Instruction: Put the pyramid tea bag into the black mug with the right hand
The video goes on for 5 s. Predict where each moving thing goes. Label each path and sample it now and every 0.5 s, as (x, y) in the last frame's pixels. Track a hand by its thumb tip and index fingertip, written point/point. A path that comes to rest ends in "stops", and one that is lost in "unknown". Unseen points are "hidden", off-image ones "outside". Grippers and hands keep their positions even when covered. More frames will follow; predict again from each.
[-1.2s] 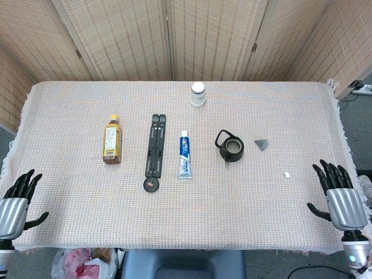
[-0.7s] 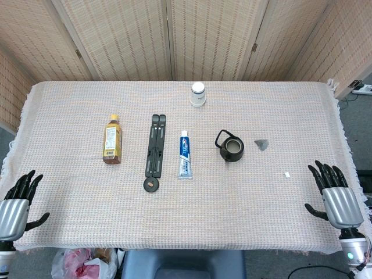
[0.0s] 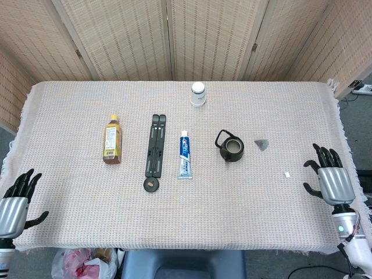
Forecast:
pyramid tea bag: (262, 144) (262, 144) (262, 144) (262, 144) (262, 144) (262, 144) (262, 144) (262, 144) (265, 151) (258, 162) (247, 146)
right hand: (304, 184)/(305, 166) (297, 182)/(298, 169) (291, 180)/(292, 169) (291, 181)/(292, 171) (287, 180)/(287, 170) (286, 179)/(287, 170) (286, 178)/(287, 171) (285, 175)/(286, 168) (281, 163)/(283, 156) (273, 147)/(276, 139) (258, 131)/(260, 124)

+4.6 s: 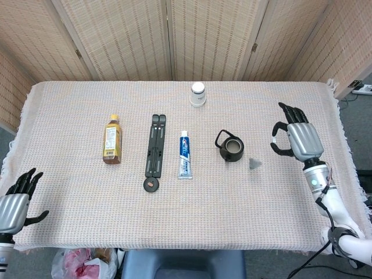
pyramid tea bag: (255, 163) (245, 141) (234, 142) (233, 145) stops
left hand: (48, 212)/(42, 173) (44, 206)/(37, 168) (41, 205)/(33, 167) stops
right hand: (271, 144)/(274, 136) (255, 128)/(257, 121) (247, 127)/(249, 120) (243, 134)/(244, 127) (248, 155)/(246, 146) (252, 171)/(247, 157) (254, 166)/(244, 140) (257, 158)/(244, 144) (253, 156)/(241, 144) (247, 156)/(236, 144) (243, 158)/(234, 146)

